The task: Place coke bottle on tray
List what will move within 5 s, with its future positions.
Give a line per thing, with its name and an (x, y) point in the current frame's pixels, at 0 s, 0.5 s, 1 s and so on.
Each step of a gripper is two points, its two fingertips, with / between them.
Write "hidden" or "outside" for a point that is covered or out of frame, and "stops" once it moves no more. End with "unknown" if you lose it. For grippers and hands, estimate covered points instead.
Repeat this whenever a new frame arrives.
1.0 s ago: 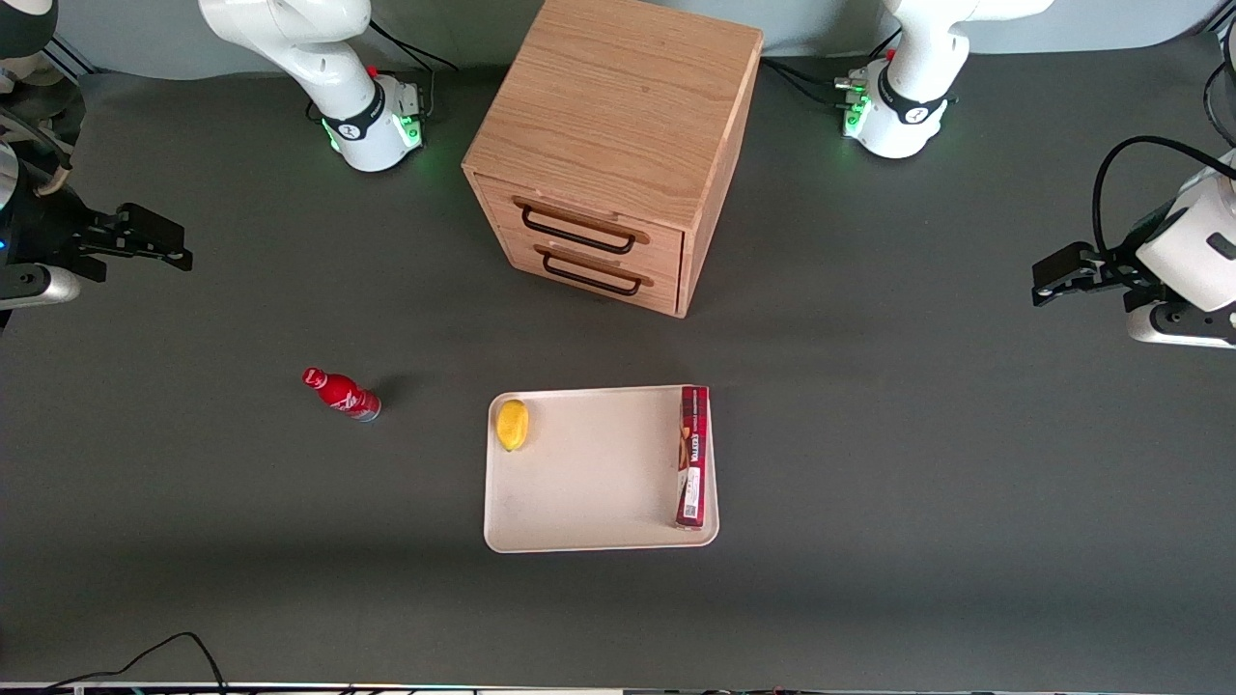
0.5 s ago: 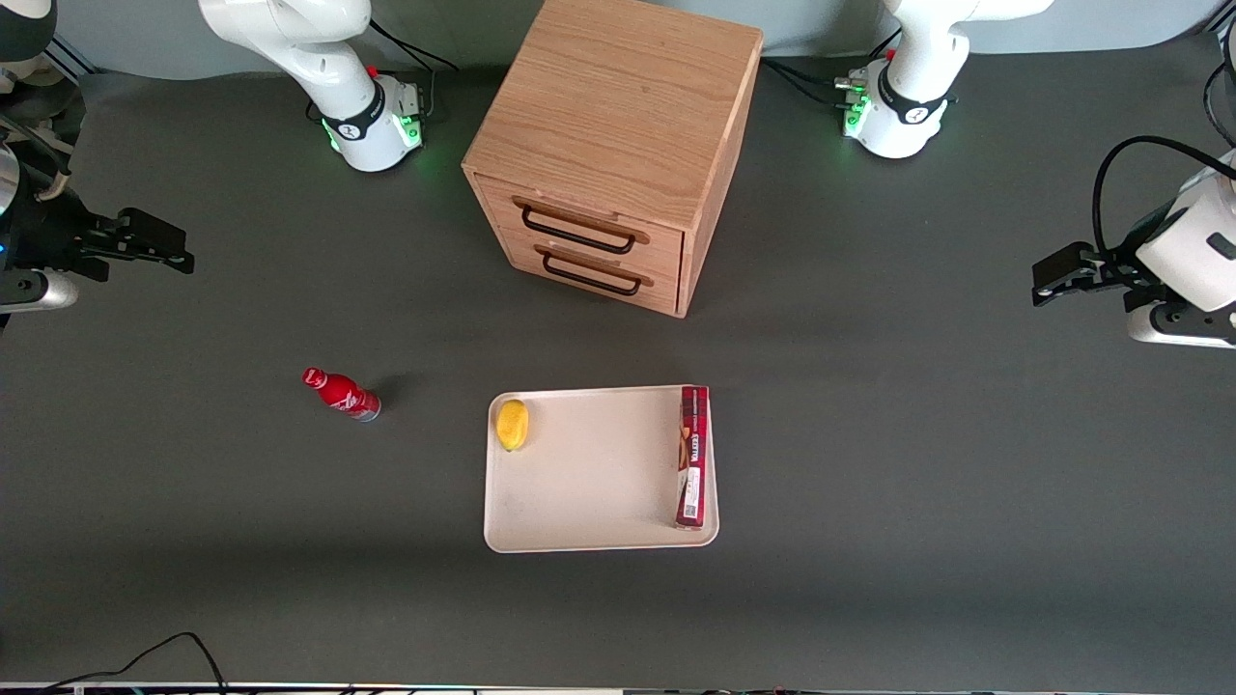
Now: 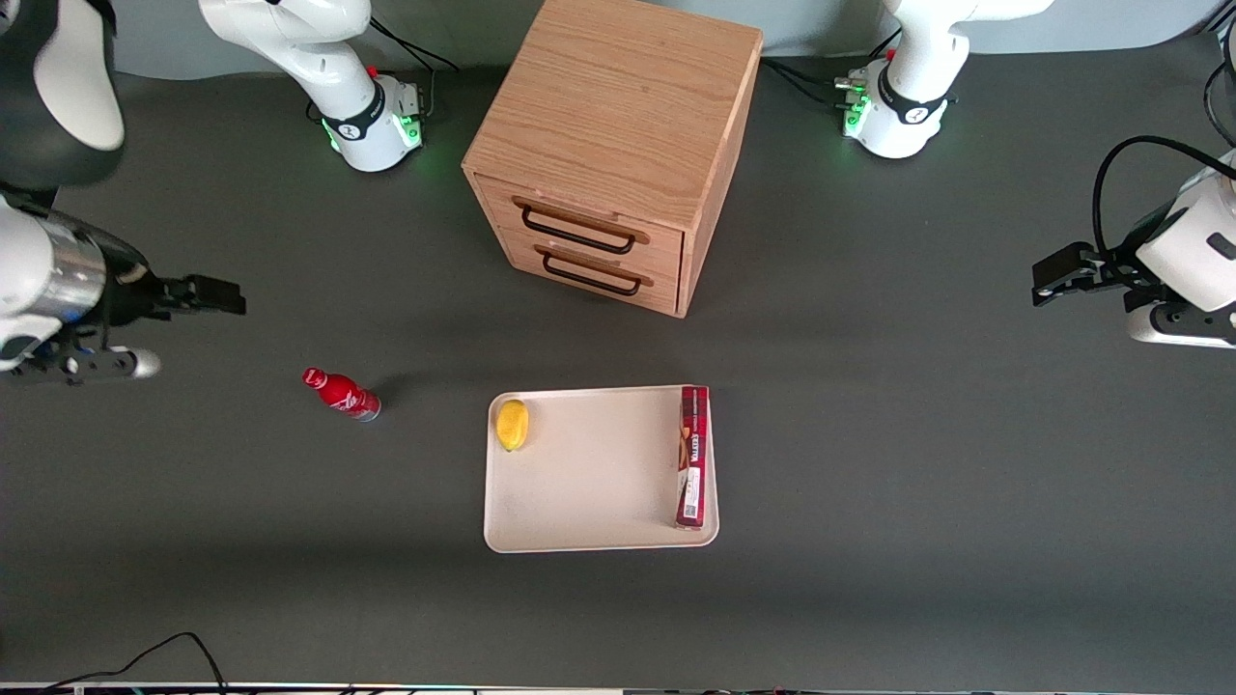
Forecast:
red coke bottle: (344, 396) (344, 396) (344, 396) (344, 396) (344, 396) (344, 396) (314, 384) (268, 365) (196, 314) (278, 355) (386, 411)
gripper: (174, 313)/(243, 308) (257, 369)/(317, 364) (293, 366)/(346, 360) (298, 369)/(339, 364) (292, 382)/(335, 377) (307, 387)/(327, 384) (301, 384)/(320, 382) (216, 352)/(239, 350) (119, 282)/(147, 281) (212, 324)/(237, 326) (414, 402)/(436, 405)

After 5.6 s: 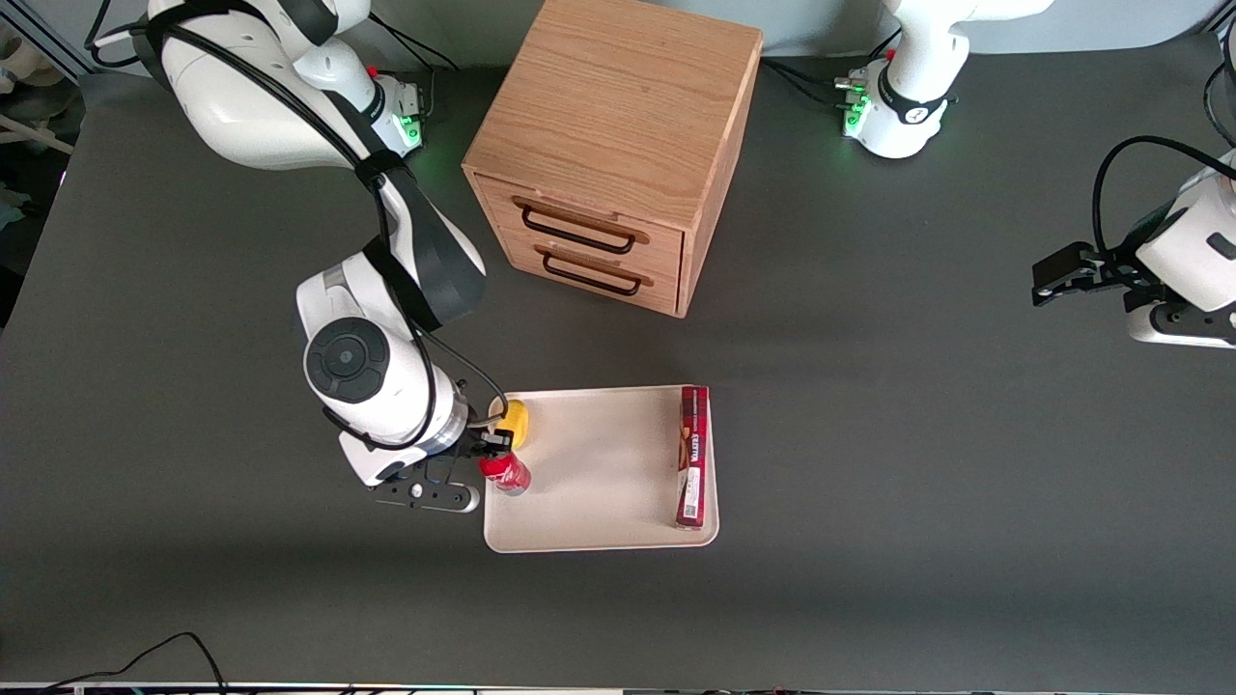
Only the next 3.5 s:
red coke bottle: (506, 473) (508, 493) stops
gripper: (472, 452)/(492, 454) (478, 472)/(498, 475) (480, 479)/(500, 481) (455, 485)/(503, 489) (399, 458)/(464, 466) (246, 378)/(322, 378) (133, 331)/(209, 333) (116, 283)/(194, 288)

